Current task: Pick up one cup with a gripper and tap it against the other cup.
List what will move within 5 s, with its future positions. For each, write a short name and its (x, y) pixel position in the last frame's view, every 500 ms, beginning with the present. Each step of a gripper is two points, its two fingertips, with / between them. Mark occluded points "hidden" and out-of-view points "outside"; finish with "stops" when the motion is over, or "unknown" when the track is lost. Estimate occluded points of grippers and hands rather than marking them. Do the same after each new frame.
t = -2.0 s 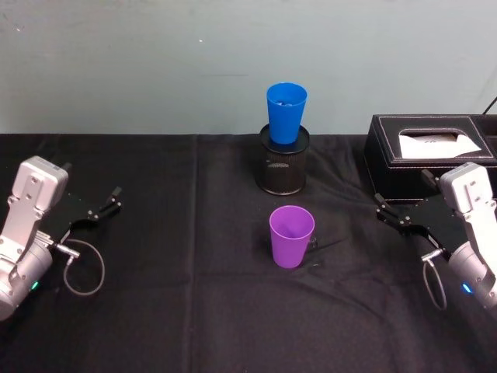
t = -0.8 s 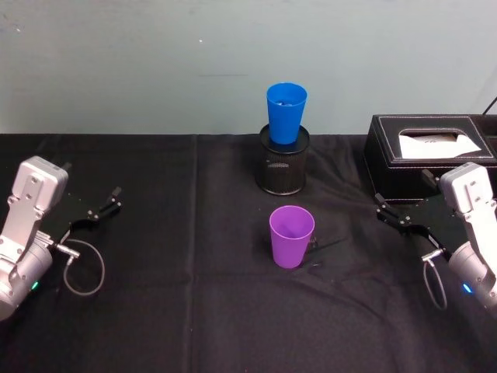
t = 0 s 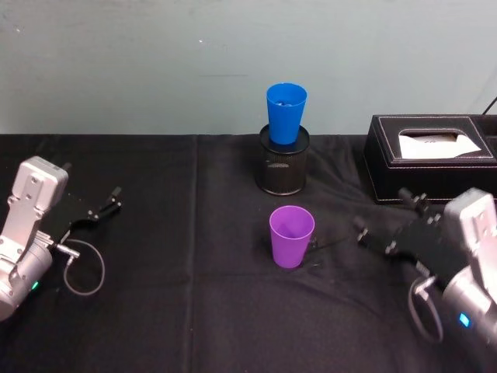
purple plastic cup: (290, 235) (290, 235) (290, 235) (288, 234) (287, 233) (289, 225) (293, 213) (299, 193) (303, 173) stops
robot's right gripper: (358, 220)/(401, 193) (304, 268)/(340, 235) (284, 248)/(320, 219) (270, 238)/(305, 209) (262, 231)/(296, 203) (261, 230)/(294, 203) (266, 221)/(292, 198) (279, 182)/(307, 160) (278, 166)/(306, 143) stops

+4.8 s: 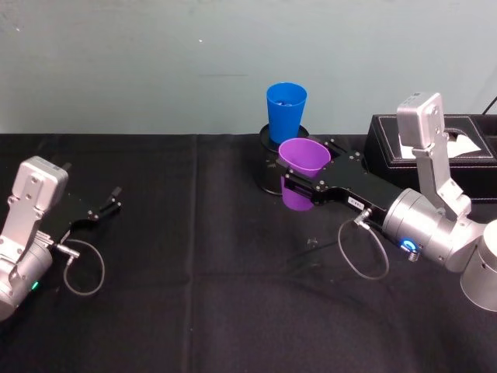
purple plastic cup: (302, 173) (302, 173) (302, 173) (302, 173) (302, 173) (301, 173) (298, 175) (295, 156) (292, 141) (291, 132) (292, 123)
blue plastic cup: (286, 112) (286, 112) (286, 112) (286, 112) (286, 112) (286, 112) (286, 112) (286, 112) (285, 110) (284, 106) (283, 102)
robot's right gripper: (278, 165)/(307, 142) (279, 164)/(307, 142) (279, 164)/(307, 142) (279, 164)/(307, 142) (279, 164)/(307, 142) (279, 164)/(307, 142) (275, 169)/(302, 147) (272, 146)/(300, 127) (270, 131)/(298, 115) (269, 120)/(297, 105) (270, 113)/(298, 97)

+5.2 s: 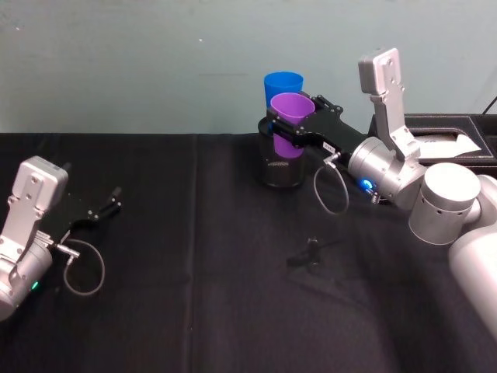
purple plastic cup: (291, 124) (291, 124) (291, 124) (291, 124) (291, 124) (291, 124) (291, 124) (291, 124) (291, 124) (291, 149) (293, 180)
robot's right gripper: (269, 113)/(298, 98) (269, 114)/(297, 98) (269, 114)/(298, 98) (269, 114)/(298, 98) (269, 114)/(298, 98) (269, 114)/(298, 98) (269, 114)/(298, 98) (269, 114)/(298, 98) (269, 114)/(298, 98) (267, 127)/(295, 107) (271, 177)/(300, 155)

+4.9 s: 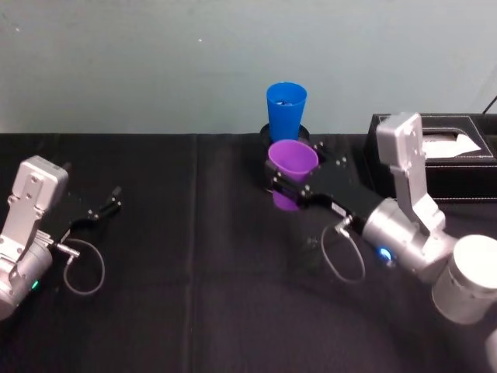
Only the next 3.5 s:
purple plastic cup: (291, 173) (299, 208) (303, 231) (302, 235) (301, 239) stops
robot's right gripper: (268, 167)/(297, 145) (280, 211)/(309, 189) (281, 226)/(310, 205) (280, 230)/(309, 210) (278, 232)/(311, 209) (272, 212)/(312, 183) (341, 189)/(391, 176) (361, 211)/(411, 202)

